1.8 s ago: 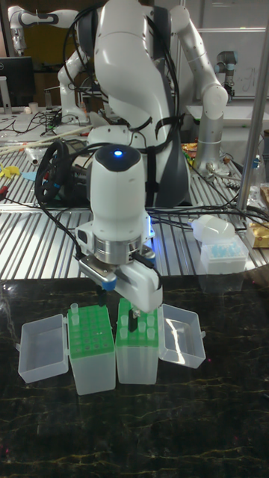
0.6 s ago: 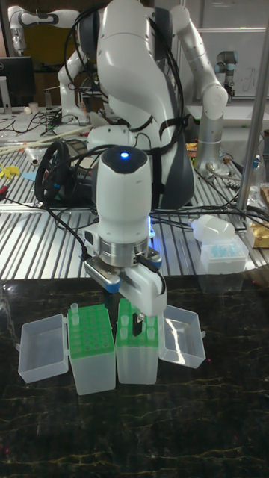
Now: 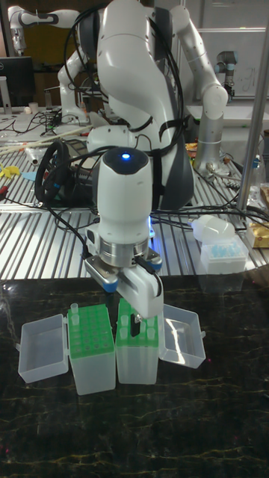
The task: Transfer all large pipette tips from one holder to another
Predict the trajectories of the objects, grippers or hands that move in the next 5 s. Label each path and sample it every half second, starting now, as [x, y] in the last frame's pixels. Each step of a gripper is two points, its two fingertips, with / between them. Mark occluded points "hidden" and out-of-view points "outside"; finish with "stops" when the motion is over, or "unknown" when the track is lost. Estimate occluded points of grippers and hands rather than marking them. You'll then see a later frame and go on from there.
large translucent pipette tip: [125, 340] [125, 340] [125, 340] [124, 339] [123, 338] [126, 335] [129, 331] [130, 324] [128, 311] [125, 301] [122, 292]
robot gripper: [109, 308]/[134, 335] [109, 308]/[134, 335] [113, 312]/[130, 330] [117, 316]/[126, 326] [119, 318]/[125, 323] [123, 314]/[129, 319] [127, 310]/[133, 315] [128, 303]/[134, 308] [125, 292]/[131, 296] [121, 282]/[128, 286] [117, 273]/[124, 277]

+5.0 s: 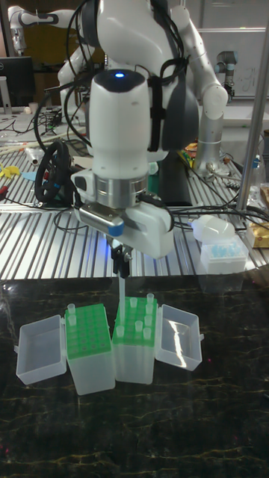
large translucent pipette tip: [122, 292] [121, 288] [119, 284] [116, 281] [110, 283] [104, 284] [95, 288] [84, 293] [77, 297] [74, 297] [72, 299]
robot gripper: [117, 273]/[124, 277] [114, 267]/[122, 272] [111, 262]/[120, 266] [107, 259]/[116, 263] [101, 260]/[111, 263] [95, 261]/[105, 264] [87, 265]/[97, 268] [77, 271]/[88, 273] [71, 276]/[82, 277] [67, 276]/[78, 278] [64, 277]/[76, 279]

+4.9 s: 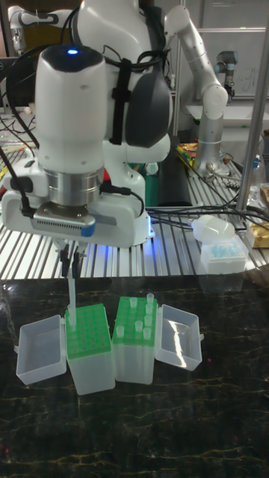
large translucent pipette tip: [72, 297] [73, 305] [73, 312] [74, 320] [75, 328] [76, 335] [76, 343] [77, 350] [77, 353] stops
robot gripper: [64, 276]/[76, 278] [61, 280]/[78, 282] [58, 283]/[80, 285] [55, 287]/[83, 289] [52, 290]/[85, 293] [50, 293]/[88, 296] [47, 297]/[90, 300] [44, 300]/[92, 304] [47, 299]/[97, 305] [59, 294]/[105, 304] [75, 289]/[116, 306]

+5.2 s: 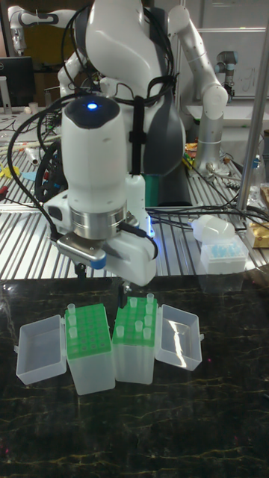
robot gripper: [82, 288]/[121, 307] [90, 293]/[126, 315] [95, 299]/[128, 324] [99, 305]/[129, 331] [102, 310]/[130, 336] [107, 315]/[125, 332] [112, 320]/[119, 326] [115, 323]/[119, 327] [117, 326]/[121, 329] stops

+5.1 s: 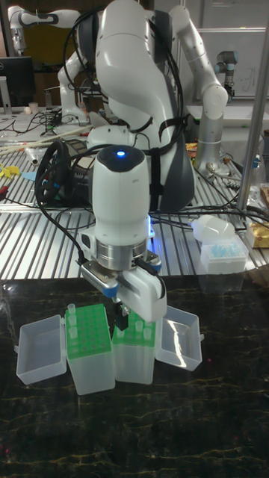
robot gripper: [118, 326]/[122, 329] [115, 323]/[126, 333] [112, 320]/[130, 337] [109, 317]/[134, 340] [107, 316]/[136, 343] [107, 320]/[137, 346] [107, 320]/[137, 347] [107, 321]/[137, 347] [109, 322]/[135, 346] [113, 326]/[130, 341] [118, 330]/[124, 336]

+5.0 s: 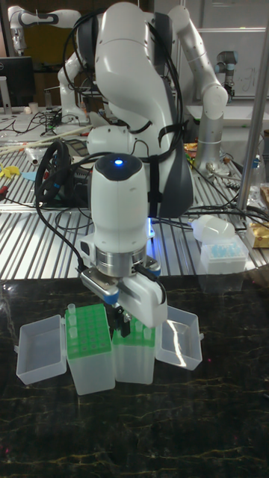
large translucent pipette tip: [121, 351] [120, 342] [119, 333] [119, 326] [118, 317] [118, 307] [116, 301] [113, 300] [109, 300] [102, 302] [92, 307]
robot gripper: [118, 330]/[124, 336] [117, 320]/[124, 326] [116, 311]/[123, 316] [115, 303]/[122, 308] [115, 293]/[122, 298] [114, 282]/[122, 287] [112, 275]/[121, 280] [109, 273]/[117, 277] [103, 272]/[113, 276] [96, 274]/[106, 278] [87, 281]/[98, 284]

